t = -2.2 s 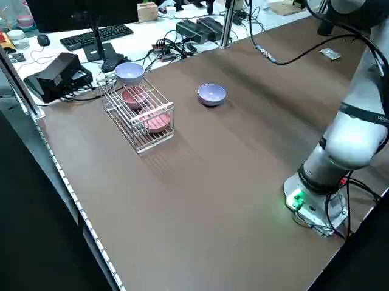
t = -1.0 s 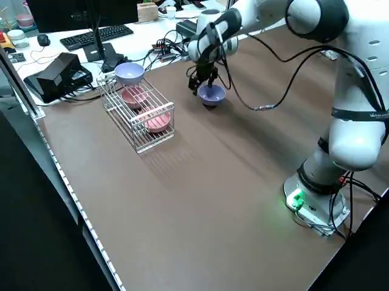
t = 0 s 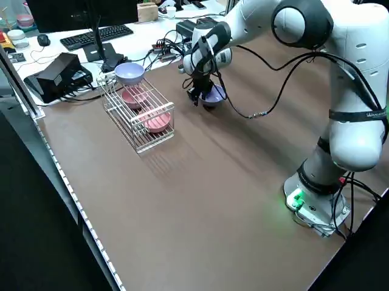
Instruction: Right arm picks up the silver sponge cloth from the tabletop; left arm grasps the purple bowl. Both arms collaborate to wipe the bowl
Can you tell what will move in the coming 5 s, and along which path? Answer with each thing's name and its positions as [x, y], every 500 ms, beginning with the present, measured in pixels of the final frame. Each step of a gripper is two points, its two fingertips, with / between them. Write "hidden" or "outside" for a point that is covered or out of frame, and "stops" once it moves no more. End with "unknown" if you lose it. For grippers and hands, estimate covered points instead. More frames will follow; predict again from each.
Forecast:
purple bowl: [211, 95] [223, 85] [235, 75] [253, 68] [275, 62] [281, 65] [282, 69] stops
left gripper: [196, 105]/[204, 99] [210, 93]/[216, 88] [224, 80]/[228, 77] [244, 72]/[247, 70] [267, 68]/[270, 65] [275, 70]/[277, 68] [276, 73]/[278, 71] stops
right gripper: [333, 50]/[345, 46] [333, 52]/[341, 49] [333, 54]/[338, 52] [333, 53]/[337, 51] [334, 49]/[337, 48] [334, 47]/[338, 46] [333, 47]/[336, 46] [324, 51]/[327, 49] [305, 58]/[309, 56] [287, 65]/[291, 64] [285, 66]/[289, 65]

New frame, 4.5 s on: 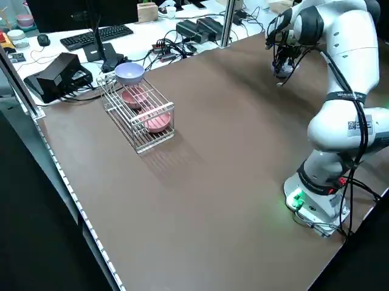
purple bowl: [282, 69] [282, 69] [282, 69] [282, 69] [282, 69] [282, 69] [282, 69] [282, 69] [269, 65] [255, 62] [226, 74]
silver sponge cloth: [286, 68] [286, 69] [285, 69] [285, 69] [286, 68] [290, 65] [296, 61] [301, 58] hidden hidden [332, 54]
left gripper: [276, 73]/[278, 71] [276, 73]/[278, 71] [276, 73]/[278, 71] [276, 73]/[278, 71] [276, 73]/[278, 71] [276, 73]/[278, 71] [276, 73]/[278, 71] [276, 73]/[278, 71] [262, 69]/[265, 67] [247, 65]/[250, 62] [216, 76]/[219, 74]
right gripper: [286, 65]/[289, 64] [285, 66]/[288, 65] [284, 66]/[288, 65] [283, 67]/[287, 65] [284, 66]/[287, 64] [288, 62]/[292, 61] [293, 59]/[297, 57] [298, 55]/[302, 53] [315, 54]/[318, 52] [332, 53]/[336, 52] [332, 52]/[340, 50]

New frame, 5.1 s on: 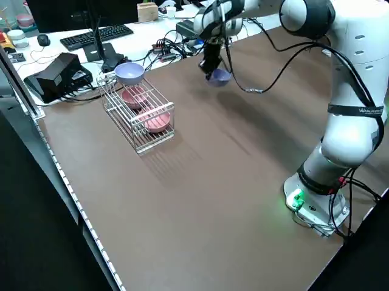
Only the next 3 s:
purple bowl: [218, 78] [206, 94] stops
left gripper: [207, 79]/[210, 77] [194, 99]/[198, 96] [195, 74]/[204, 69] [199, 38]/[215, 32] [207, 26]/[224, 20] [216, 20]/[233, 15] [221, 16]/[238, 12]
right gripper: [332, 52]/[342, 49] [334, 41]/[347, 37] outside outside outside outside outside

